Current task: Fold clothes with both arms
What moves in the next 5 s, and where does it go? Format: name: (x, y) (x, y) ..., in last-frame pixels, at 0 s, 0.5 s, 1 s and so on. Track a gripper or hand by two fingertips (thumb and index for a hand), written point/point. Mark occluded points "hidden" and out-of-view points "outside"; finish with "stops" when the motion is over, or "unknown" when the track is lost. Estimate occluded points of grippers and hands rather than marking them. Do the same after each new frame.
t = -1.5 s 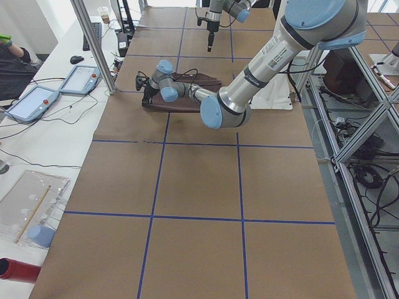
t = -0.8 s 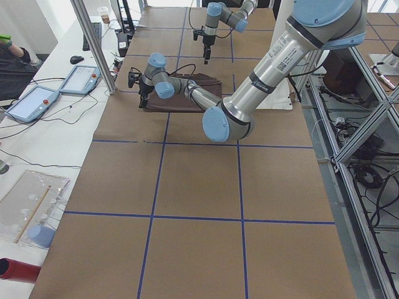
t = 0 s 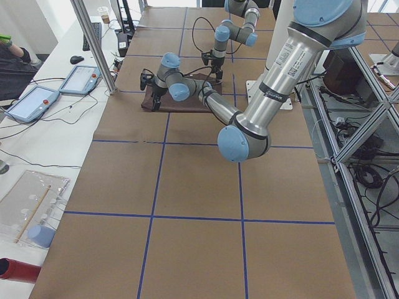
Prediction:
robot's left gripper: (153, 111)/(153, 98) (153, 112)/(153, 99) (153, 112)/(153, 99) (153, 112)/(153, 99) (154, 111)/(154, 98) (154, 109)/(154, 96) (155, 108)/(155, 95) (160, 106)/(161, 93) (164, 109)/(164, 95) stops
robot's right gripper: (218, 83)/(214, 75) (219, 86)/(215, 77) (219, 86)/(215, 77) (217, 84)/(214, 74) (215, 78)/(211, 68) (211, 70)/(207, 61) (198, 71)/(195, 62) (192, 73)/(190, 65) (177, 79)/(177, 70) (172, 81)/(171, 72) (167, 75)/(167, 66)

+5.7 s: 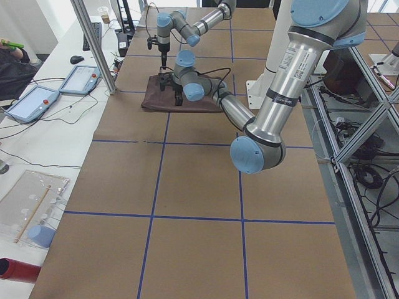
reacher tool with green handle: (11, 44) (11, 44) (11, 44) (11, 45) (11, 45) (11, 45) (10, 42) (10, 38) (9, 34) hidden hidden
person's hand: (8, 42)/(3, 42) (8, 43)/(3, 42) (8, 43)/(3, 42) (8, 43)/(3, 42) (8, 43)/(3, 42) (8, 43)/(3, 42) (7, 40)/(3, 39) (6, 37)/(2, 36) (6, 35)/(2, 33) (5, 37)/(1, 36) (5, 40)/(1, 39)
robot's left gripper: (177, 105)/(175, 91) (213, 105)/(206, 93) (221, 108)/(213, 99) (222, 112)/(213, 103) (222, 113)/(215, 105) (222, 113)/(216, 106) (222, 112)/(217, 107) (219, 110)/(219, 110) (220, 107)/(220, 107) stops
robot's right gripper: (165, 70)/(165, 61) (179, 61)/(180, 54) (187, 59)/(188, 53) (187, 60)/(189, 54) (187, 60)/(189, 54) (187, 60)/(189, 54) (187, 60)/(189, 54) (187, 60)/(189, 53) (189, 60)/(191, 54) (204, 68)/(206, 61) (214, 78)/(219, 72)

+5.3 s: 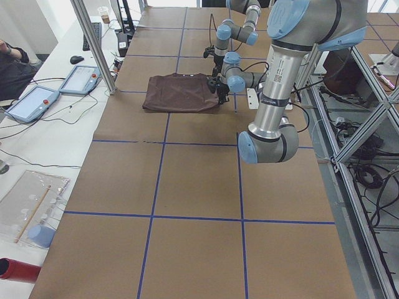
brown shirt: (183, 93) (183, 93) (183, 93) (183, 93) (183, 93) (183, 92) (183, 93) (187, 92) (196, 92) (204, 91) (196, 93)
reacher tool with green handle: hidden hidden hidden (11, 16) (7, 26) (4, 36) (3, 35) (3, 34) (3, 34) (3, 34) (6, 37)
person's hand: (4, 42)/(1, 41) (6, 34)/(4, 32) (7, 27)/(7, 23) (8, 19)/(11, 14) (6, 19)/(8, 15) (5, 19)/(6, 16) stops
robot's left gripper: (220, 104)/(220, 104) (219, 104)/(219, 104) (219, 104)/(219, 104) (219, 104)/(219, 104) (219, 104)/(219, 104) (219, 104)/(219, 104) (218, 104)/(218, 104) (221, 101)/(221, 101) (235, 93)/(235, 93) (236, 89)/(236, 88) (212, 89)/(212, 88)
robot's right gripper: (215, 82)/(220, 74) (213, 83)/(218, 75) (213, 83)/(217, 75) (213, 83)/(217, 76) (213, 83)/(217, 77) (214, 82)/(215, 80) (213, 82)/(213, 81) (215, 78)/(216, 78) (227, 70)/(228, 69) (223, 71)/(223, 70) (203, 69)/(203, 69)

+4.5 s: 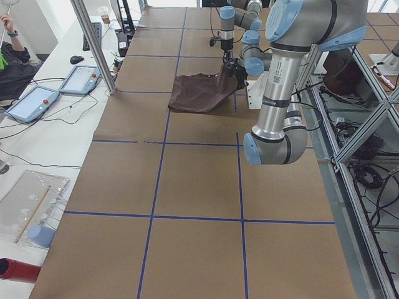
brown shirt: (204, 91) (196, 93) (188, 94) stops
robot's left gripper: (236, 89)/(235, 88) (212, 89)/(211, 88) (173, 98)/(173, 98) (154, 112)/(153, 104) (149, 116)/(149, 103) (148, 142)/(154, 128) (159, 185)/(172, 170) (159, 201)/(173, 185) (166, 215)/(179, 197) (177, 208)/(187, 189) (178, 211)/(188, 191)
robot's right gripper: (223, 71)/(223, 70) (203, 70)/(203, 69) (181, 75)/(182, 74) (165, 71)/(170, 67) (158, 56)/(164, 51) (167, 31)/(169, 26) (185, 14)/(184, 9) (191, 6)/(191, 1) (196, 3)/outside (202, 3)/outside (204, 5)/(205, 1)

